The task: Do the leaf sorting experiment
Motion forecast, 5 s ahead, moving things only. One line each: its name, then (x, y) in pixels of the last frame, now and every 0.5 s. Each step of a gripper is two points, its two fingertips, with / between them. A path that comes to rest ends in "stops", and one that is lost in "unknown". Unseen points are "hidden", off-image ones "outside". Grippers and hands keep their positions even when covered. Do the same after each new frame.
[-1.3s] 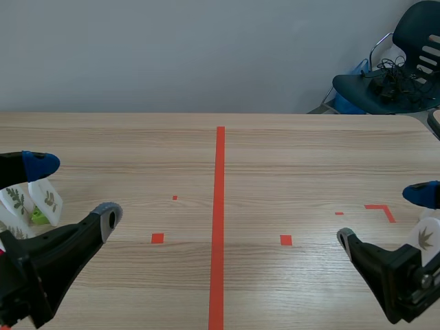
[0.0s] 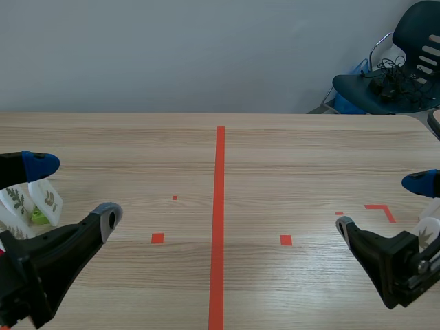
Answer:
robot's left gripper: (61, 166)/(115, 205) (61, 166)/(115, 205) (61, 166)/(115, 205) (61, 167)/(115, 205) (110, 183)/(157, 225) (147, 201)/(186, 235) (183, 191)/(219, 225) (205, 181)/(243, 214) (209, 193)/(224, 206) (215, 198)/(217, 200) (213, 188)/(215, 190)

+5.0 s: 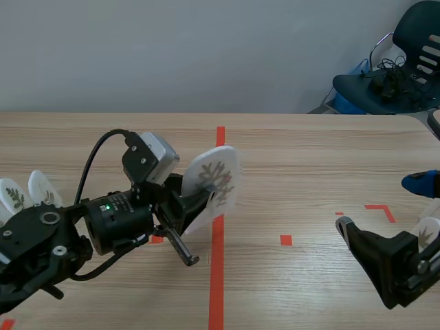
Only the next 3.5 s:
white card with branching leaf print: (210, 190) (131, 195) (53, 201) (53, 210) (53, 219) stops
robot's left gripper: (213, 188)/(215, 190) (127, 181)/(129, 182) (60, 197)/(62, 198) (54, 213)/(56, 213) (44, 203)/(64, 202) (30, 96)/(55, 99) (95, 131)/(143, 170) (101, 158)/(148, 193)
robot's right gripper: (343, 223)/(401, 185) (343, 223)/(401, 185) (343, 223)/(401, 185) (343, 223)/(401, 185) (343, 223)/(401, 185) (343, 223)/(401, 185) (341, 211)/(399, 175) (342, 166)/(410, 121)

